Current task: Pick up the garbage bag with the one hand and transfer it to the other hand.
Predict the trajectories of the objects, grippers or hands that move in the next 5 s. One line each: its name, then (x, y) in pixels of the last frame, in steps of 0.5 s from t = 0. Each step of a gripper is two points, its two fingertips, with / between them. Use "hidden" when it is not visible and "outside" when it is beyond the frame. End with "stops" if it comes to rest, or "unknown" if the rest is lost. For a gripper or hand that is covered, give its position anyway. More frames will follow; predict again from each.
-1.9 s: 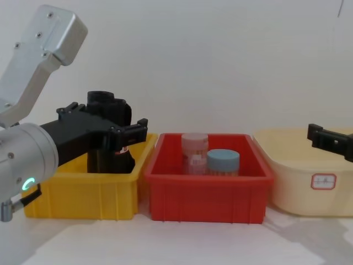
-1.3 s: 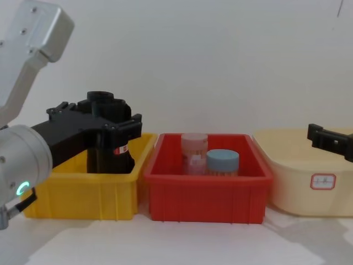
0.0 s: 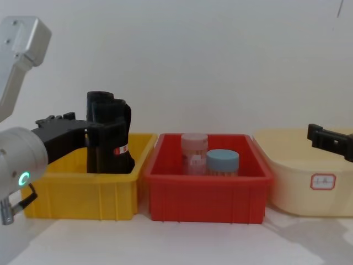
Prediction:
black garbage bag roll: (113, 151) (113, 151) (114, 150) (128, 122) (165, 73) (213, 43) (260, 39) (283, 56) (293, 62) (296, 64) (297, 65)
robot's left gripper: (77, 116)/(124, 121) (91, 120)/(135, 125) (106, 121)/(132, 123) (121, 93)/(141, 95) (160, 36)/(177, 38) outside (259, 0)/outside (282, 18)/(301, 16) (292, 26)/(310, 23) (294, 28)/(313, 25) (296, 28)/(314, 26)
robot's right gripper: (309, 126)/outside (309, 126)/outside (309, 126)/outside (309, 126)/outside (309, 126)/outside (309, 126)/outside (309, 126)/outside (309, 126)/outside (304, 120)/outside (288, 116)/(339, 105) (282, 111)/(332, 100)

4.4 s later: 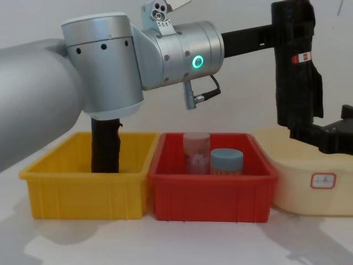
black garbage bag roll: (296, 63) (297, 65) (297, 65) (297, 65) (298, 62) (300, 60) (304, 63) (314, 67) hidden hidden hidden
robot's left gripper: (294, 28)/(313, 25) (295, 28)/(314, 26) (296, 28)/(314, 26) (296, 28)/(314, 26) (296, 28)/(314, 26) (291, 29)/(321, 25) (282, 30)/(330, 24) stops
robot's right gripper: (290, 117)/(341, 106) (283, 113)/(333, 102) (276, 106)/(325, 96) (269, 105)/(314, 94) (276, 95)/(303, 88) (278, 91)/(305, 84) (283, 94)/(309, 88) (301, 95)/(326, 90) (349, 87)/outside outside outside

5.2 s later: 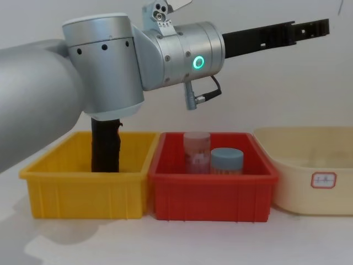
robot's left gripper: (282, 30)/(330, 23) (251, 17)/(299, 13) (192, 1)/outside (168, 0)/outside (162, 1)/(210, 0) stops
robot's right gripper: outside outside (339, 76)/outside (289, 96)/(335, 84) (245, 122)/(290, 108) (225, 139)/(269, 128) (210, 145)/(253, 133) (206, 153)/(248, 139) (204, 153)/(246, 141) (204, 156)/(245, 144) (204, 158)/(240, 147)

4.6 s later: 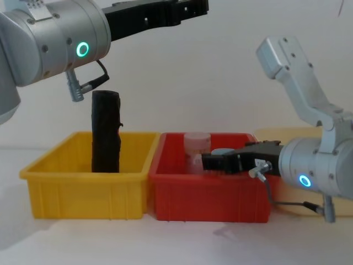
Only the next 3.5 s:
toothpick jar with blue lid: (226, 174) (226, 174) (227, 157) (239, 124) (269, 89) (291, 106) (308, 144) (316, 161)
robot's right gripper: (203, 156)/(244, 144) (206, 157)/(238, 147) (209, 147)/(237, 140) (219, 98)/(247, 95) (259, 57)/(287, 57) (278, 82)/(306, 78) (288, 106)/(325, 98) (292, 100)/(335, 92)

